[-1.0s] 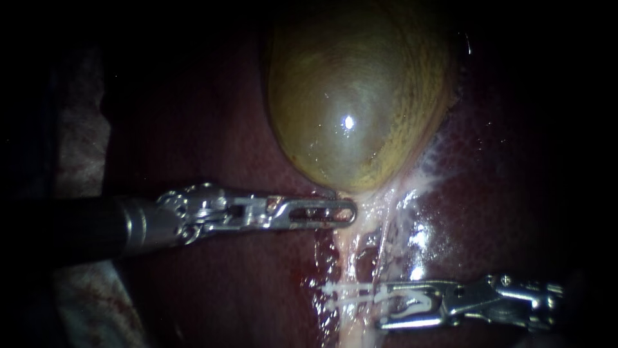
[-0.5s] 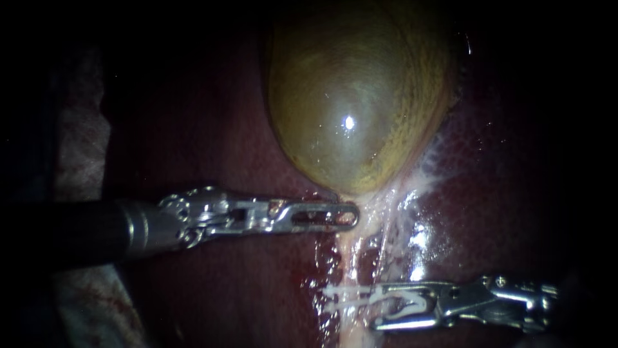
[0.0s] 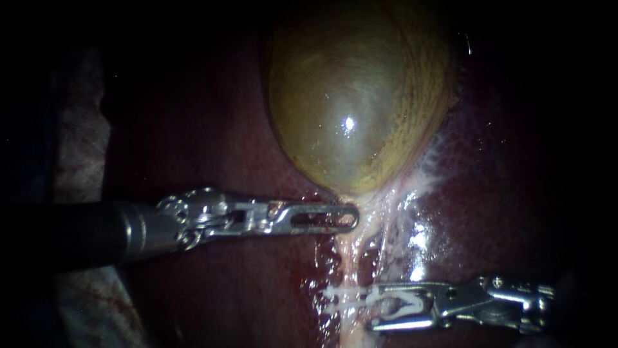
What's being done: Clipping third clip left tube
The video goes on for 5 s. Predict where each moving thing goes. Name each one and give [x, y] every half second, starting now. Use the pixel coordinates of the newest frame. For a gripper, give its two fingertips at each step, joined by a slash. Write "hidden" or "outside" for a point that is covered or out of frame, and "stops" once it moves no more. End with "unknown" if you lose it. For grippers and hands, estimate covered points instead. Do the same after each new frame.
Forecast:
white surgical clip: [400, 306] [397, 302] [398, 299] [393, 294] [383, 287] [374, 281] [365, 276] [358, 273] [353, 273] [347, 275] [341, 281]
pale cystic duct: [351, 272] [348, 278] [339, 281] [331, 281] [330, 282] [328, 282] stops
left gripper: [358, 218]/[355, 216] [357, 229]/[354, 226] [343, 234]/[340, 231] [328, 233]/[325, 230] [329, 236]/[326, 233] [331, 237]/[328, 234] stops
right gripper: [371, 327]/[375, 288] [368, 324]/[371, 286] [369, 320]/[372, 282] [365, 314]/[367, 278] [355, 307]/[358, 271] [345, 300]/[350, 266] [336, 293]/[342, 261] [329, 290]/[337, 259] [324, 291]/[333, 258] [318, 294]/[329, 260] [311, 299]/[325, 264]

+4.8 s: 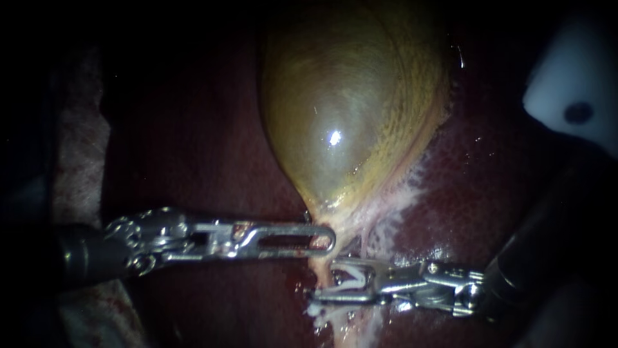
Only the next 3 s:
white surgical clip: [344, 279] [338, 283] [332, 280] [326, 276] [321, 275] stops
right gripper: [314, 298]/[327, 263] [307, 301]/[320, 266] [302, 297]/[313, 266] [298, 289]/[307, 263] [293, 285]/[301, 265] [291, 281]/[296, 269] [291, 279]/[295, 268]

